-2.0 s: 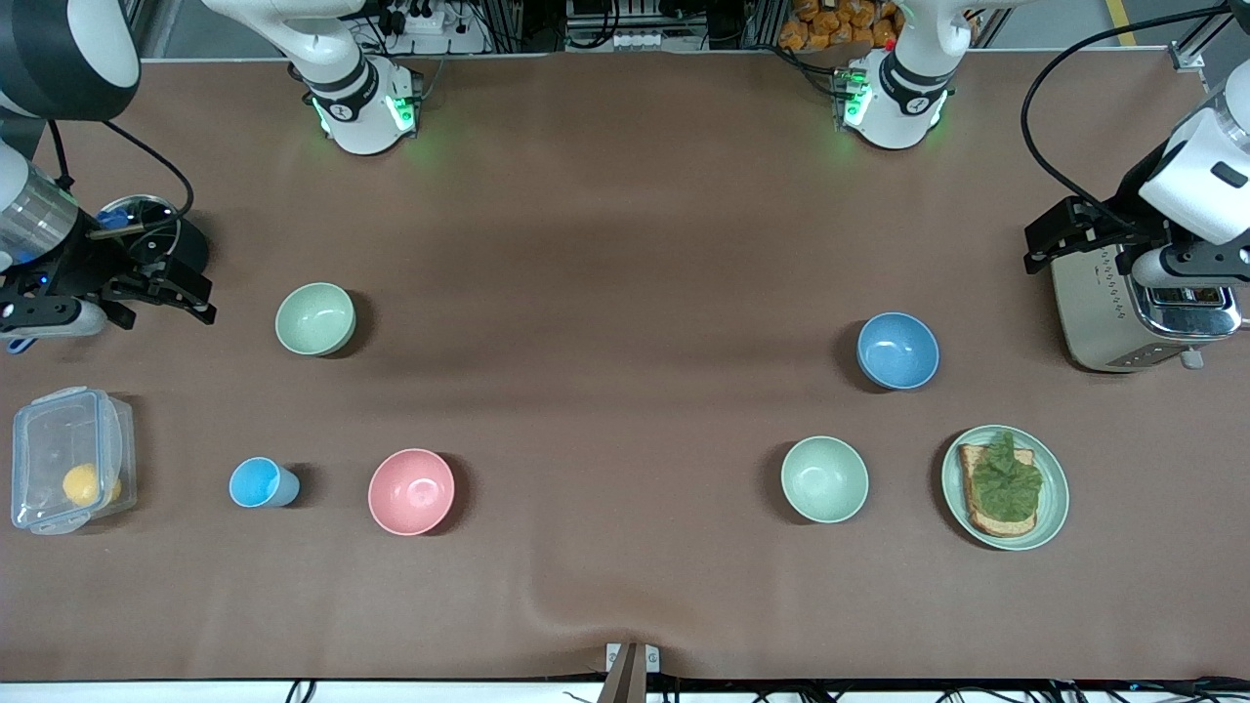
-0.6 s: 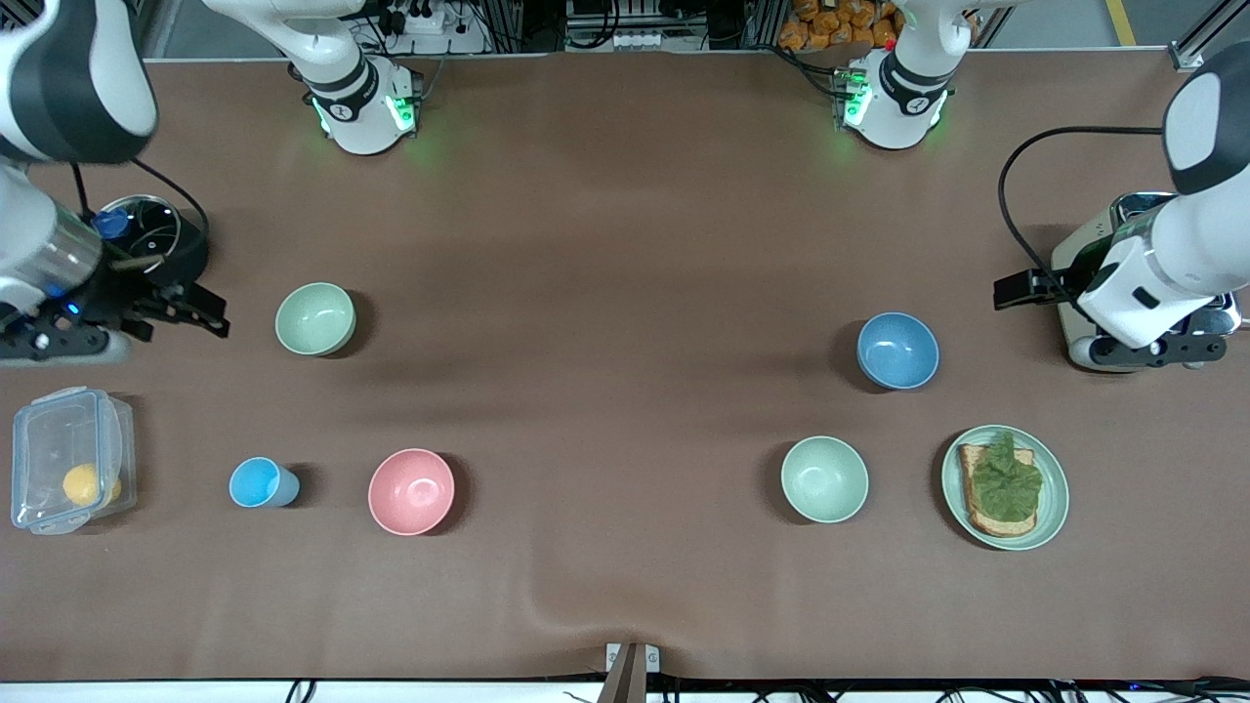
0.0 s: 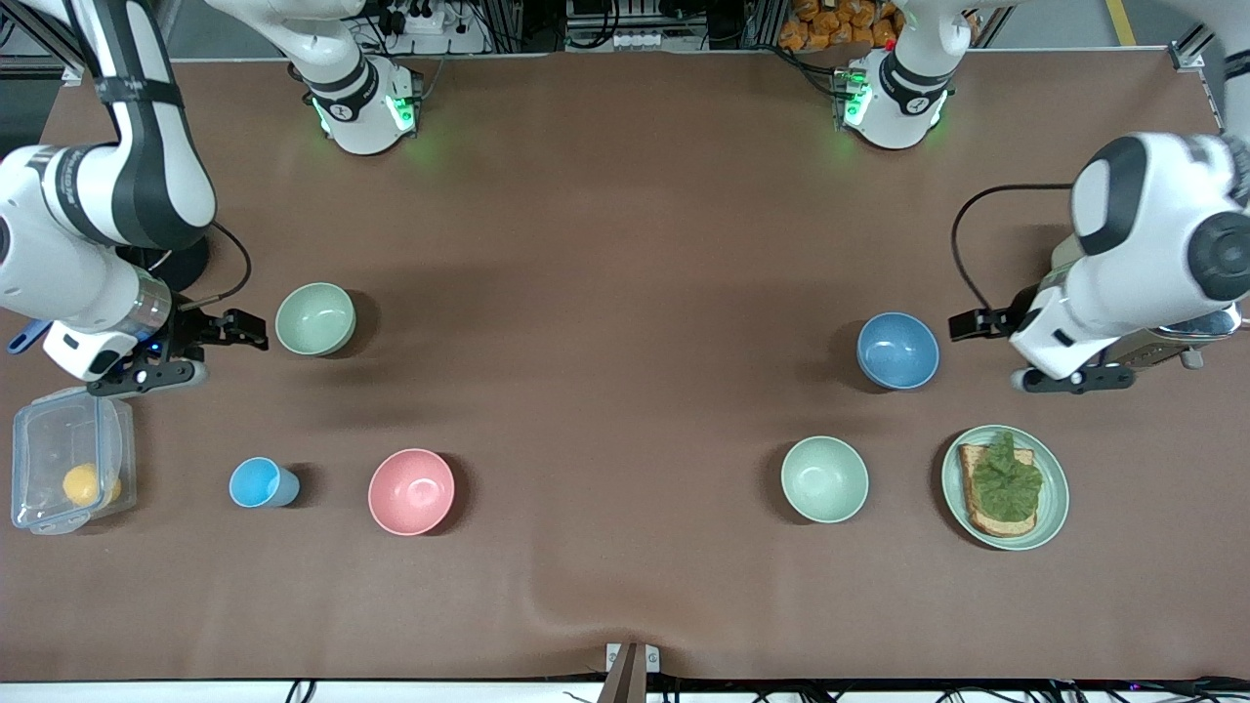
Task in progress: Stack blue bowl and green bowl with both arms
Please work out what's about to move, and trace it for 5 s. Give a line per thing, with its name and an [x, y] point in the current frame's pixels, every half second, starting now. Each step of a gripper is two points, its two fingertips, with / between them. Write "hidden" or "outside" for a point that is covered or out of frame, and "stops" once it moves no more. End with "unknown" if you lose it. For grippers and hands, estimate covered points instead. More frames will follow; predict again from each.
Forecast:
green bowl: [314, 318] [315, 318] [316, 317] [318, 315] [329, 315] [388, 318] [485, 322] [577, 316] [657, 301] [666, 297] [670, 299]
blue bowl: [896, 351] [896, 351] [896, 351] [896, 351] [896, 351] [896, 351] [897, 356] [906, 369] [921, 384] [906, 395] [888, 400]
robot's left gripper: [957, 335]/[1019, 332] [929, 356]/[984, 353] [925, 364]/[974, 359] [924, 363]/[965, 358] [924, 361]/[953, 358] [923, 360]/[948, 358] [931, 359]/[935, 359] [939, 369]/[942, 368] [960, 380]/[962, 380] [945, 391]/[948, 391] [927, 396]/[929, 396]
robot's right gripper: [202, 356]/[262, 346] [239, 337]/[291, 322] [250, 334]/[297, 317] [269, 336]/[295, 325] [288, 328]/[290, 327] [351, 326]/[354, 326] [448, 317]/[451, 317] [558, 307]/[560, 308] [627, 293]/[629, 294] [635, 288]/[637, 289] [617, 292]/[644, 304]

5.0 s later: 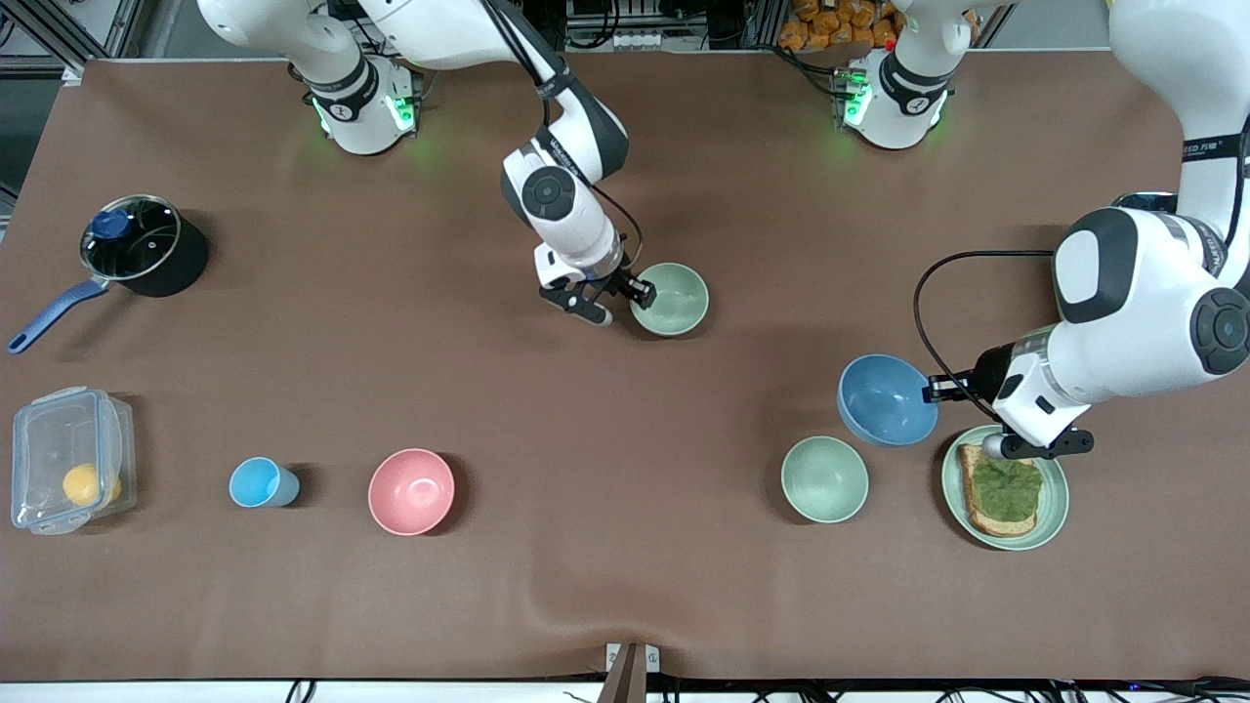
blue bowl: [887, 400] [874, 389] [826, 366] [782, 347] [783, 342] [783, 339] [771, 325] [723, 315] [682, 308] [676, 304] [669, 300]
robot's left gripper: [926, 397]/[929, 397] [918, 385]/[920, 385] [863, 358]/[866, 357] [823, 339]/[825, 338] [823, 335]/[825, 335] [824, 330]/[826, 329] [815, 319]/[817, 318] [765, 304]/[768, 303] [713, 295]/[716, 295] stops
robot's right gripper: [616, 293]/[644, 306] [574, 297]/[619, 324] [523, 313]/[563, 348] [606, 339]/[627, 378] [614, 333]/[633, 375] [604, 319]/[624, 362] stops

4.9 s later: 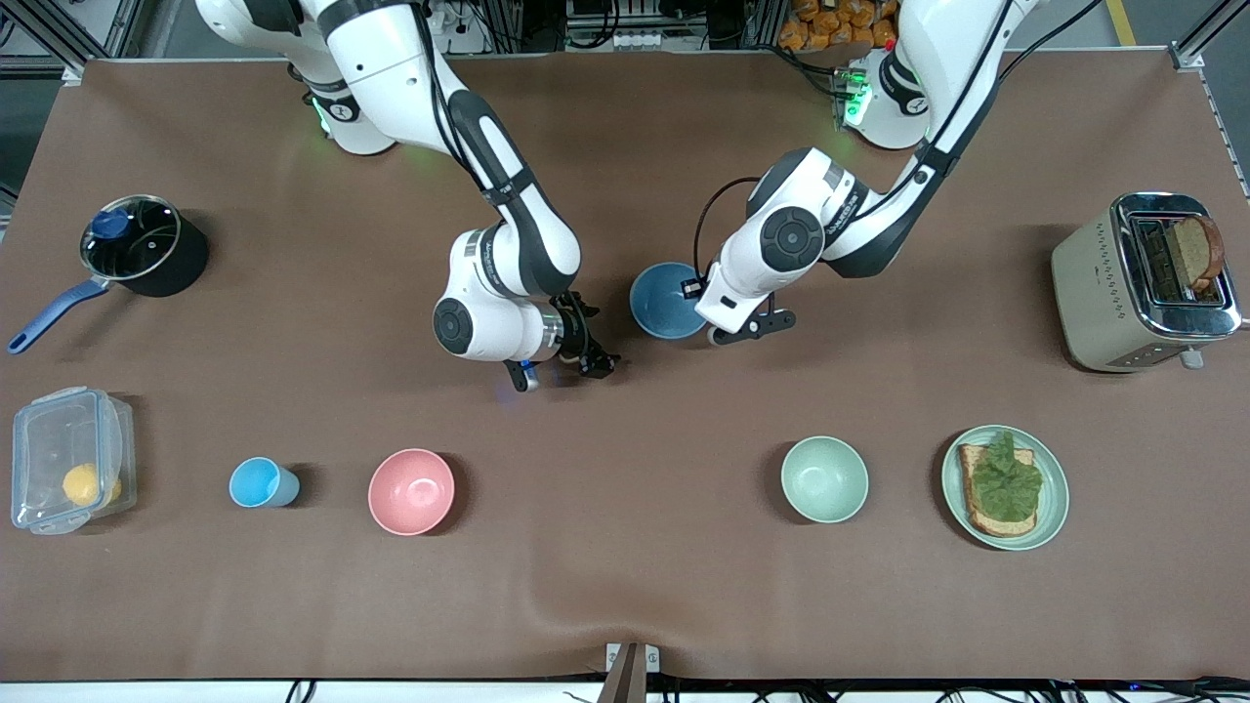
robot's left gripper: [706, 291]/[708, 291] [698, 289]/[701, 288] [700, 286]/[702, 285] [690, 293]/[718, 286] [705, 313]/[757, 299] [847, 312]/[914, 295] [915, 289]/[986, 271] [1002, 269]/[1080, 253] [1053, 274]/[1130, 257] [1081, 259]/[1161, 246] [1081, 258]/[1161, 245]
robot's right gripper: [596, 314]/[616, 357] [597, 313]/[617, 357] [598, 312]/[617, 355] [598, 312]/[618, 355] [596, 313]/[616, 357] [517, 310]/[542, 357] [370, 322]/[404, 366] [175, 313]/[220, 345] [68, 302]/[125, 317] [50, 294]/[124, 297] [32, 296]/[107, 297]

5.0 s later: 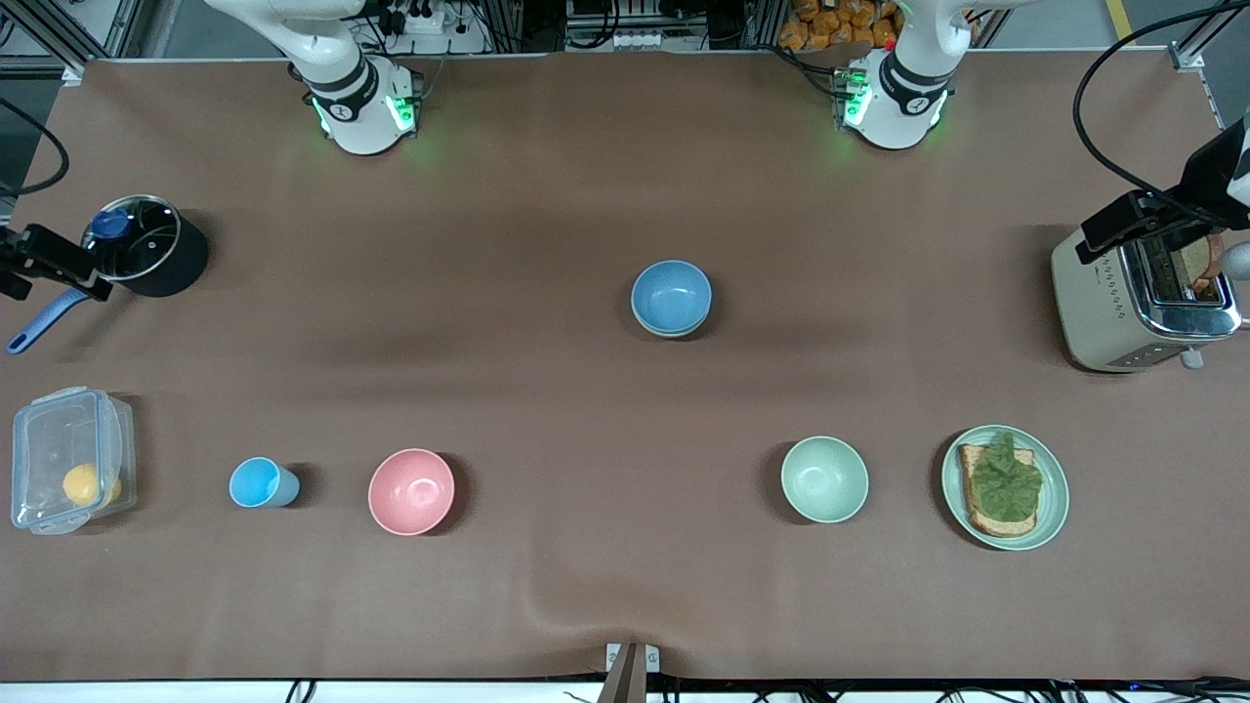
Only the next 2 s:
robot's right gripper: [32, 294]/[107, 296] [41, 287]/[117, 287] [45, 290]/[121, 289] [51, 291]/[126, 290] [56, 292]/[131, 291]

